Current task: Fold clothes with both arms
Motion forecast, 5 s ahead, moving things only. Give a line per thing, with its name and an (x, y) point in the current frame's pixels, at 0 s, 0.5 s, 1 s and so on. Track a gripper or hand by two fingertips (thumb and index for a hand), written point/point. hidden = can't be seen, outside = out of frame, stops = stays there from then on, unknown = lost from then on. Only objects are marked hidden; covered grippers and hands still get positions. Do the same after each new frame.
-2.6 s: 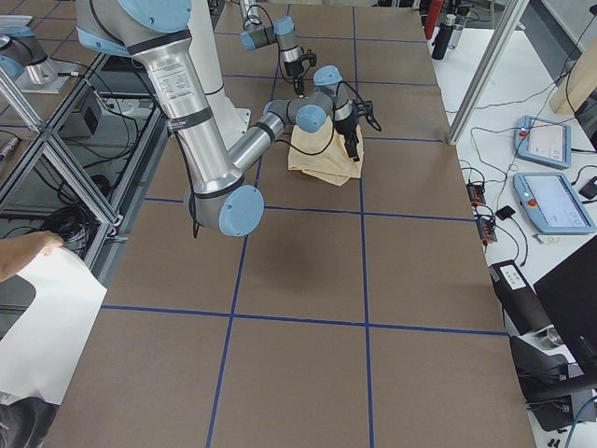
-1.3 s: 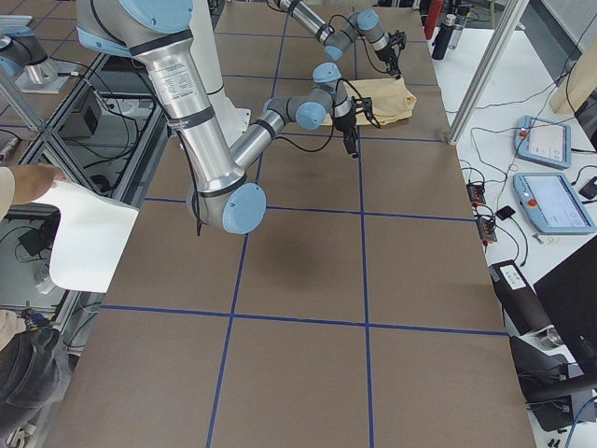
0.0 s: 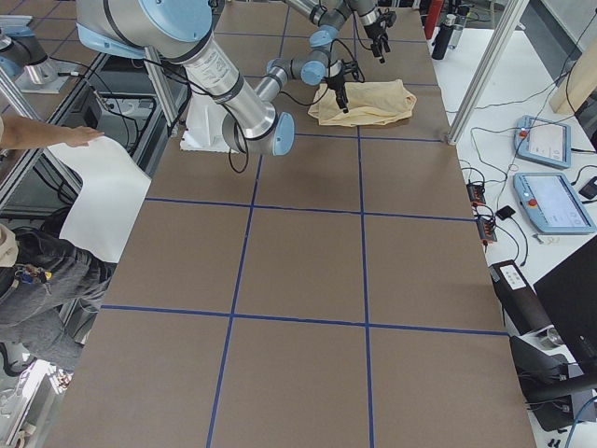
pale yellow shirt: (362, 102) (362, 102) (362, 102) (362, 102) (362, 102) (362, 102) (360, 107) (358, 111) (350, 118) (344, 123) (342, 123)
white chair: (104, 196) (118, 178) (132, 161) (134, 155) (136, 150) (138, 145) stops
green-handled metal rod: hidden hidden (17, 331) (22, 317) (28, 303) (34, 292) (41, 299) (48, 305) (54, 288) (63, 267) (75, 247)
hand on the left: outside outside outside outside outside outside outside outside outside (31, 196)/(27, 204) (54, 188)/(47, 198)
hand on the right: (88, 145)/(104, 133) (110, 129)/(126, 120) (132, 114)/(149, 107) (138, 107)/(153, 103) (144, 101)/(156, 98) (149, 95)/(159, 94) outside outside outside (52, 228)/(43, 232) (78, 210)/(77, 216)
robot's right gripper: (346, 102)/(347, 112) (340, 111)/(342, 117) (338, 114)/(340, 119) (337, 114)/(339, 119) (337, 118)/(337, 118) (339, 118)/(339, 118) (332, 134)/(332, 134) (326, 136)/(326, 136) (311, 137)/(311, 137) (292, 139)/(292, 139) (292, 137)/(292, 137)

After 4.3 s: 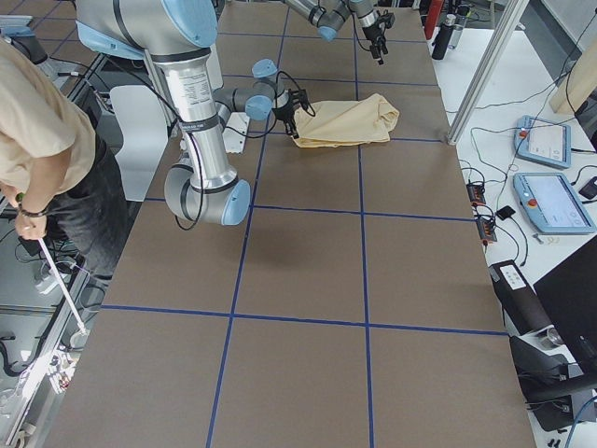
green-handled metal rod: (58, 275) (70, 256) (83, 236) (93, 224) (101, 223) (110, 222) (113, 219) (115, 216) (117, 213) stops
hand on the left: (21, 200)/(19, 207) (44, 192)/(39, 201) (67, 184)/(59, 194) (86, 178)/(76, 189) (98, 175)/(89, 185) (110, 171)/(103, 181) (113, 171)/(106, 180) (114, 171)/(108, 180) (116, 171)/(109, 179) stops
hand on the right: (40, 235)/(28, 239) (67, 218)/(62, 223) (94, 200)/(96, 207) (110, 187)/(116, 196) (111, 178)/(115, 191) (113, 170)/(115, 186) (113, 169)/(116, 186) (113, 170)/(117, 188) (114, 171)/(118, 189) (114, 175)/(118, 191) (114, 180)/(117, 193)
robot's left gripper: (386, 54)/(381, 64) (385, 55)/(381, 64) (385, 55)/(381, 64) (361, 65)/(357, 71) (324, 88)/(322, 92) (302, 102)/(302, 107) (298, 105)/(298, 110) stops
robot's right gripper: (298, 138)/(298, 138) (290, 140)/(290, 140) (304, 131)/(304, 131) (320, 121)/(320, 130) (323, 119)/(324, 135) (324, 120)/(325, 135) (324, 120)/(325, 136) (323, 120)/(323, 136) (310, 122)/(305, 137) (304, 131)/(297, 145) (306, 133)/(299, 145)

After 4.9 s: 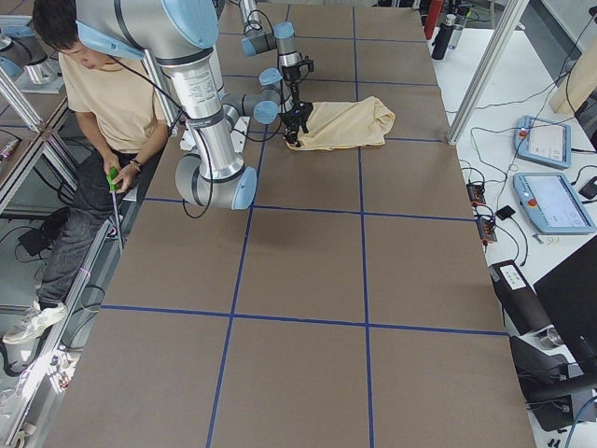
pale yellow shirt: (339, 124) (339, 124) (340, 123) (340, 122) (335, 123) (325, 125) (315, 128) (321, 130) (326, 131) (330, 132) (332, 132)
green-handled metal rod: (117, 209) (116, 207) (116, 204) (126, 184) (131, 172) (130, 172) (129, 172) (123, 168) (117, 164) stops
hand on the left: (117, 169)/(109, 176) (119, 162)/(111, 170) (121, 155)/(112, 163) (122, 150)/(118, 159) (121, 149)/(119, 159) (118, 151)/(118, 162) (115, 154)/(116, 166) (100, 149)/(100, 160) (85, 143)/(85, 153) (92, 140)/(87, 149) (110, 142)/(106, 152)
hand on the right: (115, 178)/(118, 192) (113, 183)/(116, 196) (111, 188)/(115, 200) (117, 180)/(120, 192) (122, 173)/(124, 186) (123, 172)/(127, 185) (124, 171)/(129, 184) (113, 164)/(119, 177) (102, 157)/(108, 169) (97, 153)/(103, 165) (96, 150)/(100, 162)
robot's left gripper: (298, 108)/(298, 108) (298, 108)/(298, 108) (298, 108)/(298, 108) (298, 108)/(298, 108) (296, 102)/(296, 102) (285, 86)/(285, 86) (288, 84)/(288, 84) (313, 88)/(313, 88) (335, 95)/(335, 95) (348, 97)/(349, 99) (357, 80)/(356, 88)
robot's right gripper: (306, 133)/(299, 146) (307, 132)/(300, 144) (304, 130)/(299, 139) (301, 132)/(301, 133) (295, 123)/(294, 124) (273, 108)/(273, 110) (289, 112)/(289, 113) (318, 119)/(317, 120) (339, 132)/(339, 133) (351, 132)/(349, 137) (355, 111)/(350, 127)

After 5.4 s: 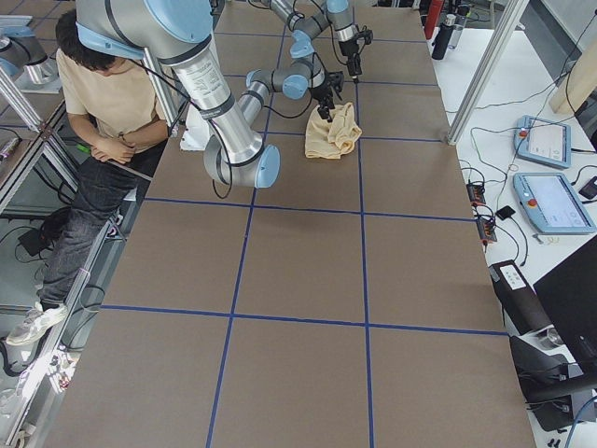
hand on the left: (126, 146)/(129, 160) (130, 144)/(133, 154) (131, 140)/(136, 148) (131, 134)/(138, 140) (130, 133)/(138, 138) (130, 132)/(138, 137) (127, 129)/(133, 136) (123, 126)/(127, 134) (120, 121)/(125, 130) (119, 113)/(124, 123) (117, 105)/(123, 117)
hand on the right: (96, 147)/(98, 160) (94, 124)/(91, 132) (95, 117)/(90, 124) (97, 122)/(94, 131) (96, 120)/(92, 129) (94, 118)/(89, 126) (95, 111)/(89, 118) (96, 104)/(89, 111) (95, 99)/(89, 105) (95, 95)/(88, 101) (94, 91)/(87, 96)
robot's left gripper: (360, 75)/(357, 83) (360, 74)/(357, 83) (358, 72)/(355, 80) (357, 71)/(353, 79) (354, 68)/(351, 76) (349, 34)/(343, 44) outside outside outside outside outside
robot's right gripper: (333, 108)/(330, 122) (327, 120)/(326, 126) (348, 122)/(348, 124) (365, 119)/(365, 121) (371, 108)/(369, 121) (361, 113)/(362, 129) (357, 160)/(366, 180) (329, 232)/(335, 260) (302, 292)/(302, 324) (316, 287)/(318, 320) (313, 282)/(314, 315)

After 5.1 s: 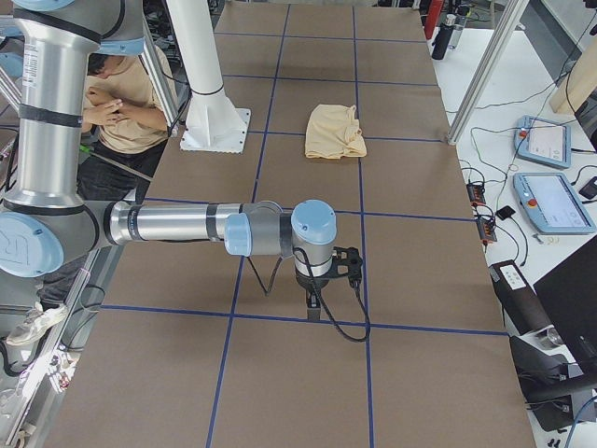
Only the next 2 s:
hand on the left: (117, 103)/(123, 115) (115, 116)/(122, 127) (113, 130)/(120, 139) (114, 134)/(121, 144) (118, 127)/(123, 136)
hand on the right: (93, 90)/(87, 95) (95, 106)/(88, 112) (96, 122)/(90, 129) (99, 135)/(95, 143) (105, 142)/(104, 152)

